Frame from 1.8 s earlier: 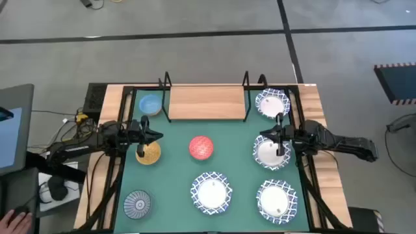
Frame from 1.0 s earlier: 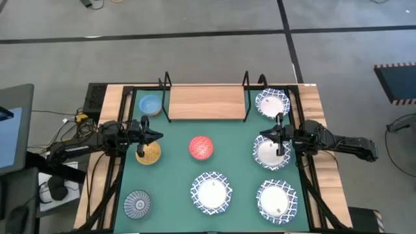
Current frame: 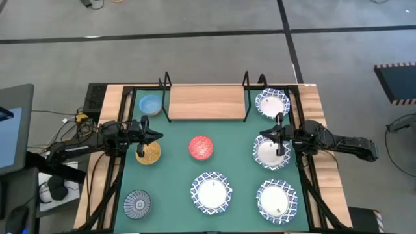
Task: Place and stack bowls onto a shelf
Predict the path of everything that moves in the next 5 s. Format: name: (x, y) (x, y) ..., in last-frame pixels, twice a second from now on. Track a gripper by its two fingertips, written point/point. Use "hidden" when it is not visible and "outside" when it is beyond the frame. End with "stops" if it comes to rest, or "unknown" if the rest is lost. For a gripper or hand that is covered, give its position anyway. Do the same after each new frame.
robot's left gripper: (163, 136)/(163, 136) (163, 136)/(163, 136) (163, 136)/(163, 136) (161, 124)/(161, 124) (142, 99)/(142, 99) (149, 103)/(149, 103) (166, 103)/(168, 105) (178, 105)/(181, 108) (180, 110)/(183, 114) (180, 112)/(182, 116) (176, 117)/(178, 121)
robot's right gripper: (260, 134)/(260, 133) (260, 134)/(260, 133) (262, 126)/(262, 125) (267, 110)/(267, 110) (267, 101)/(267, 100) (253, 101)/(256, 101) (259, 103)/(264, 102) (270, 122)/(275, 122) (250, 140)/(255, 139) (231, 146)/(235, 145) (218, 145)/(222, 143)

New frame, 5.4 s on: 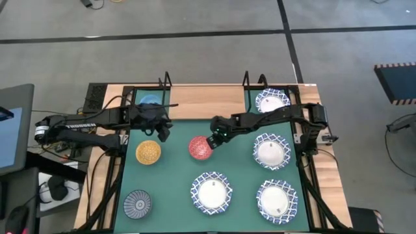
blue bowl: (150, 105) (150, 105) (150, 105) (150, 105) (150, 105) (150, 105) (150, 105) (150, 105) (151, 105) (149, 98) (148, 85)
robot's left gripper: (170, 121)/(173, 125) (168, 120)/(171, 123) (179, 126)/(182, 130) (185, 135)/(188, 139) (157, 133)/(161, 137) (139, 104)/(143, 105) (135, 98)/(143, 97) (135, 109)/(143, 108) (139, 111)/(144, 111) (139, 107)/(139, 107) (138, 85)/(138, 85)
robot's right gripper: (213, 142)/(217, 140) (222, 142)/(226, 139) (227, 134)/(231, 131) (234, 130)/(238, 127) (237, 131)/(241, 127) (233, 128)/(237, 125) stops

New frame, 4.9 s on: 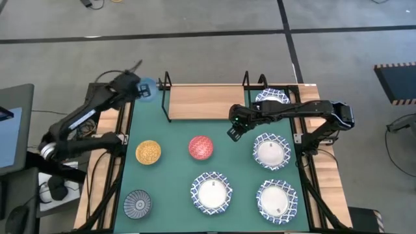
blue bowl: (146, 90) (166, 81) (184, 86) (189, 94) (186, 97) stops
red patterned bowl: (201, 148) (201, 148) (201, 148) (201, 148) (201, 148) (201, 148) (201, 148) (201, 148) (201, 148) (200, 146) (198, 138)
robot's left gripper: (136, 91)/(136, 91) (157, 72)/(158, 72) (179, 76)/(179, 76) (183, 90)/(183, 90) (180, 88)/(181, 89) (178, 87)/(182, 92) (176, 80)/(181, 85) (179, 95)/(183, 101) (177, 112)/(180, 119) stops
robot's right gripper: (234, 129)/(238, 125) (233, 129)/(237, 125) (237, 120)/(241, 117) (242, 120)/(247, 117) (243, 119)/(248, 116) (243, 119)/(248, 116) (239, 117)/(244, 114) (221, 129)/(226, 126) (205, 141)/(210, 138) (208, 145)/(210, 144) (205, 133)/(206, 133)

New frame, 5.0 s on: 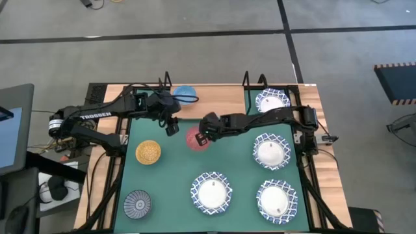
red patterned bowl: (198, 138) (197, 128) (199, 119) (196, 118) (193, 110) (189, 95) (188, 91) (185, 94) stops
robot's left gripper: (179, 111)/(182, 119) (187, 109)/(189, 116) (188, 106)/(191, 114) (192, 106)/(194, 114) (191, 103)/(191, 104) (183, 85)/(183, 85) (186, 81)/(186, 82) (183, 86)/(183, 87) (183, 88)/(184, 89) (177, 83)/(180, 86) (180, 72)/(183, 76)
robot's right gripper: (205, 133)/(206, 133) (206, 115)/(207, 114) (210, 108)/(211, 107) (205, 105)/(205, 104) (200, 106)/(204, 102) (205, 89)/(213, 81) (227, 83)/(236, 77) (232, 83)/(241, 77) (232, 81)/(241, 74) (233, 77)/(243, 71) (228, 84)/(236, 78)

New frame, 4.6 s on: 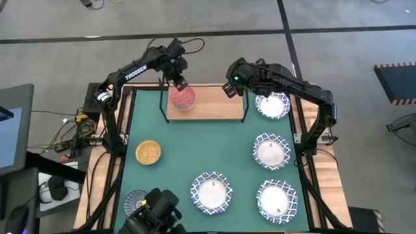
robot's left gripper: (178, 79)/(181, 83) (181, 71)/(184, 75) (167, 83)/(169, 87) (152, 113)/(154, 117) (153, 123)/(156, 126) (157, 128)/(159, 131) (156, 129)/(158, 133) (142, 134)/(144, 138) (137, 133)/(139, 137) (137, 131)/(139, 135) (136, 130)/(138, 134)
robot's right gripper: (234, 77)/(243, 71) (223, 90)/(231, 84) (196, 121)/(203, 116) (173, 140)/(179, 135) (171, 148)/(176, 144) (170, 150)/(176, 145) (169, 153)/(176, 149) (167, 154)/(173, 152) (170, 153)/(170, 153) (167, 158)/(167, 158) (161, 150)/(168, 148)

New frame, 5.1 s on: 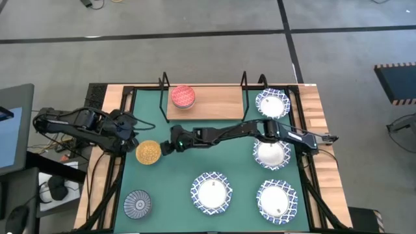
yellow patterned bowl: (148, 152) (148, 152) (148, 152) (148, 152) (148, 153) (150, 156) (151, 158) (153, 158) (162, 149) (171, 126) (179, 102)
robot's left gripper: (136, 130)/(138, 134) (138, 130)/(141, 133) (139, 131)/(141, 135) (139, 130)/(142, 134) (145, 140)/(148, 143) (145, 145)/(147, 148) (148, 144)/(151, 148) (149, 150)/(150, 151) (160, 140)/(160, 140) (170, 116)/(170, 116) (179, 87)/(179, 87)
robot's right gripper: (160, 148)/(167, 145) (159, 148)/(165, 146) (167, 148)/(170, 147) (177, 150)/(178, 150) (184, 150)/(185, 150) (184, 150)/(185, 149) (185, 154)/(186, 153) (188, 156)/(189, 156) (212, 137)/(213, 136) (214, 149)/(215, 148) (224, 149)/(224, 148)

